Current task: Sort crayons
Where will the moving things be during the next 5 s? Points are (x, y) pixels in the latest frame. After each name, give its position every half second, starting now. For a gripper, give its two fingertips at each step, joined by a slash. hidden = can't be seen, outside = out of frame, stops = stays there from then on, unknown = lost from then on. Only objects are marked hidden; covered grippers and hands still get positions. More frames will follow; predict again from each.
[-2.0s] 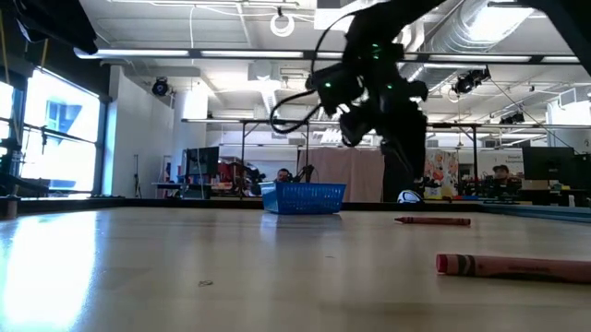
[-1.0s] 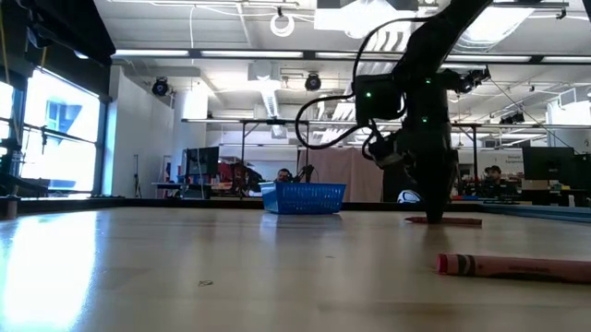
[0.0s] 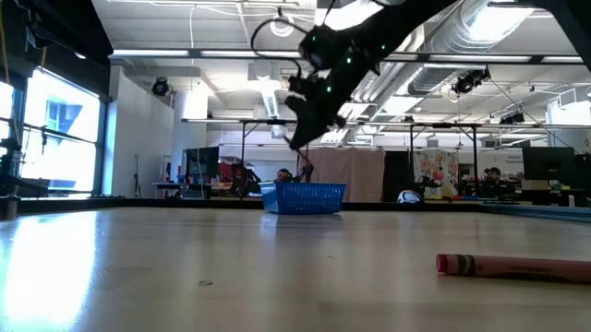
red crayon: (525, 268) (525, 268) (525, 268) (525, 268) (525, 268) (525, 268) (525, 268) (525, 268) (516, 264) (411, 190) (346, 115)
robot's left gripper: (109, 63)/(112, 54) (124, 58)/(127, 50) (216, 45)/(216, 33) (277, 121)/(271, 108) (367, 132)/(365, 122) (416, 177)/(417, 158) (523, 208)/(548, 217) (509, 253)/(544, 274) (445, 297)/(453, 302) (386, 224)/(387, 224) (329, 114)/(329, 114)
robot's right gripper: (293, 143)/(293, 143) (303, 137)/(308, 139) (379, 60)/(382, 68) (478, 51)/(481, 62) outside outside outside outside outside outside (509, 72)/(504, 80)

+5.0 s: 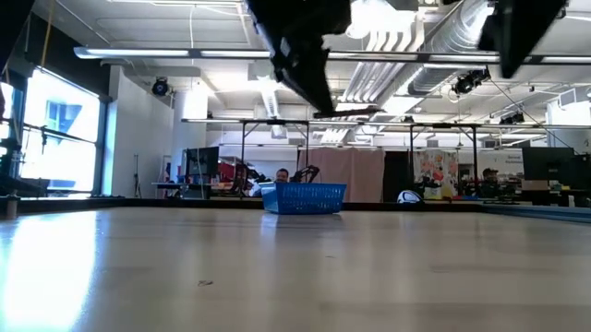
red crayon: (348, 113) (313, 139) (292, 155) hidden hidden hidden hidden hidden hidden hidden hidden
robot's left gripper: (334, 112)/(334, 112) (290, 150)/(290, 150) (280, 155)/(282, 155) (250, 143)/(253, 142) (223, 33)/(225, 28) (199, 24)/(201, 19) (187, 29)/(189, 23) (162, 4)/outside (115, 0)/outside outside outside
robot's right gripper: (523, 70)/(517, 79) (388, 98)/(392, 104) (332, 120)/(339, 127) (364, 104)/(368, 109) (402, 92)/(403, 100) (425, 93)/(425, 100) (443, 116)/(443, 123) (448, 118)/(447, 124) (447, 137)/(448, 144) (444, 144)/(450, 154) (444, 145)/(449, 155)

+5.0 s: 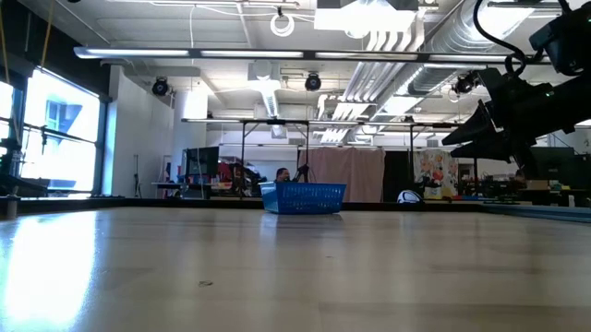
robot's left gripper: outside outside (61, 10)/outside (47, 176)/(39, 173) (62, 154)/(56, 148) (70, 155)/(65, 150) (93, 159)/(91, 155) (114, 150)/(113, 147) (159, 83)/(160, 80) (158, 97)/(160, 96) (144, 104)/(148, 105)

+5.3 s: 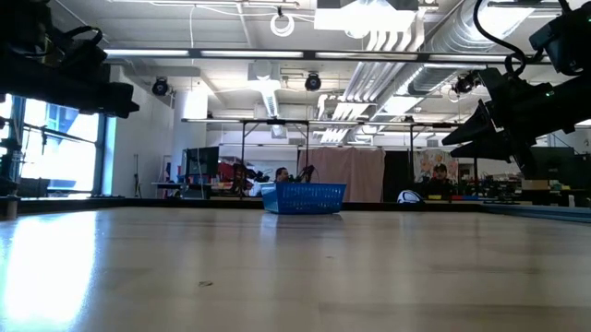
robot's left gripper: (136, 107)/(140, 107) (123, 109)/(127, 110) stops
robot's right gripper: (444, 145)/(449, 154) (444, 140)/(450, 147) (449, 140)/(456, 141) (456, 143)/(464, 144) (463, 143)/(472, 148) stops

